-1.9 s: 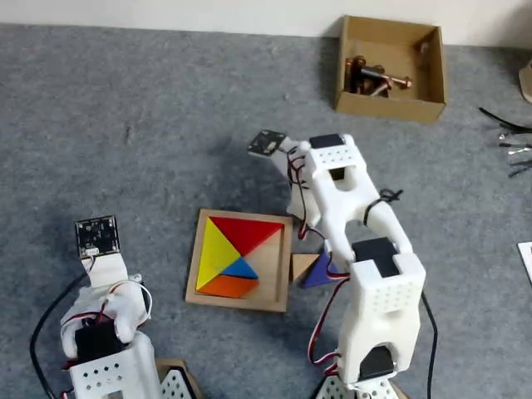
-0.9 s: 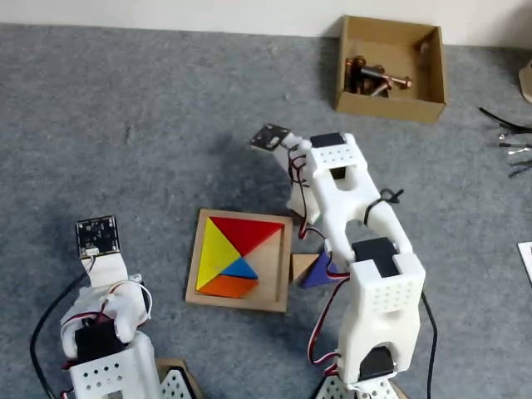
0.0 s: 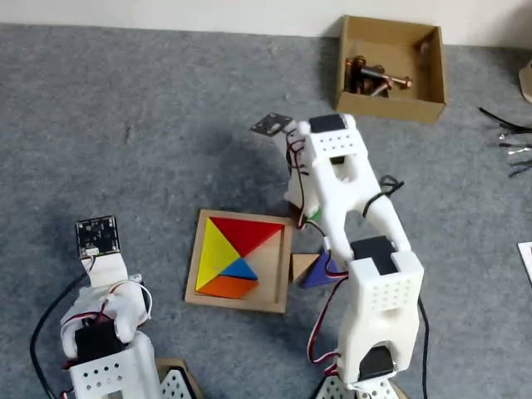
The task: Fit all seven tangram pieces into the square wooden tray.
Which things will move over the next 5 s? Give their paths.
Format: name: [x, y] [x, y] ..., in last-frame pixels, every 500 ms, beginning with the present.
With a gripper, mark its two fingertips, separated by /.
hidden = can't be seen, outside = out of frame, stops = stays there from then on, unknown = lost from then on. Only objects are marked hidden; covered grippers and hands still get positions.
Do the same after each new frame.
green square piece: [312, 210] [271, 234] [263, 229] hidden hidden hidden hidden hidden hidden [262, 262] [262, 262]
right gripper: [306, 218]/[322, 199] [264, 239]/[281, 220] [258, 242]/[275, 223] [264, 260]/[281, 241] [263, 274]/[280, 254] [259, 282]/[276, 262] [257, 283]/[274, 263] [256, 283]/[273, 263] [254, 276]/[272, 256] [260, 269]/[278, 249] [268, 269]/[285, 250]

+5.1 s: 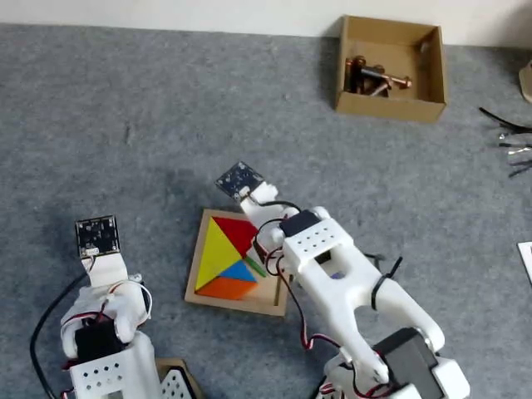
right gripper: [269, 269]/[286, 251] [266, 272]/[282, 254] [259, 282]/[275, 263] [261, 289]/[275, 270] [263, 293]/[277, 273] [256, 282]/[270, 265] [259, 287]/[273, 271] [250, 288]/[263, 272] [260, 274]/[273, 261] [299, 256]/[313, 246] [307, 280]/[322, 265]

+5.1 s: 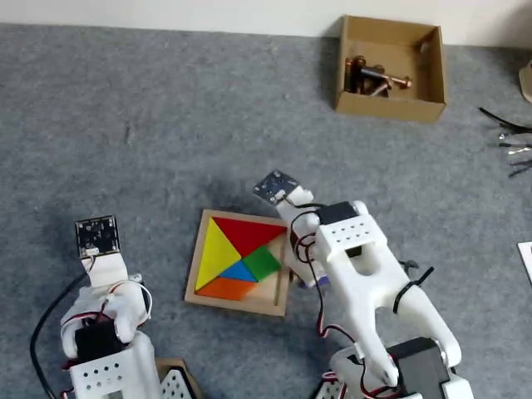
right gripper: [308, 284]/[323, 268] [295, 295]/[310, 274] [299, 303]/[312, 280] [298, 301]/[310, 278] [299, 305]/[309, 281] [298, 299]/[308, 275] [298, 297]/[308, 273] [299, 296]/[308, 272] [301, 298]/[309, 275] [304, 308]/[311, 283] [304, 308]/[311, 283]

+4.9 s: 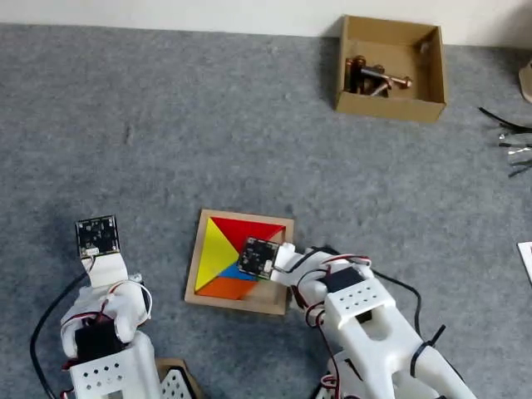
right gripper: [305, 309]/[312, 284] [302, 305]/[310, 281] [300, 302]/[309, 279] [298, 293]/[310, 272] [296, 284]/[311, 264] [295, 276]/[312, 258] [293, 268]/[313, 253] [293, 266]/[313, 251] [280, 270]/[299, 254] [283, 267]/[303, 251] [286, 273]/[305, 258]

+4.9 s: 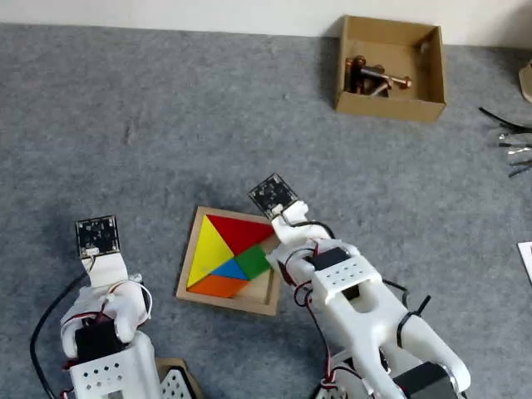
right gripper: [284, 273]/[304, 258] [292, 273]/[310, 257] [293, 273]/[312, 257] [294, 273]/[311, 258] [297, 273]/[312, 259] [300, 272]/[314, 260] [302, 272]/[315, 260] [298, 264]/[311, 252] [291, 260]/[305, 249] [282, 262]/[295, 251] [273, 265]/[286, 254]

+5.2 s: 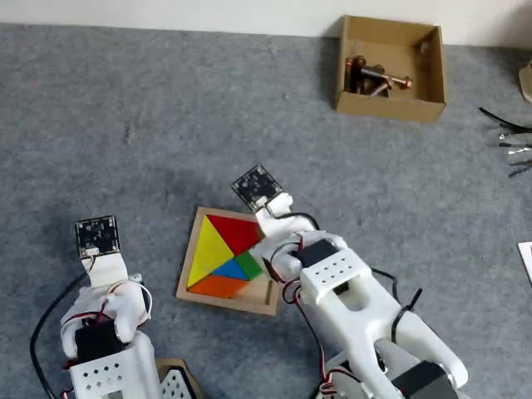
right gripper: [269, 266]/[283, 255] [270, 268]/[283, 257] [271, 270]/[284, 259] [271, 270]/[284, 259] [269, 265]/[282, 254] [267, 261]/[280, 250] [268, 256]/[281, 245] [277, 251]/[292, 240] [288, 248]/[303, 237] [285, 255]/[300, 244] [277, 263]/[291, 252]

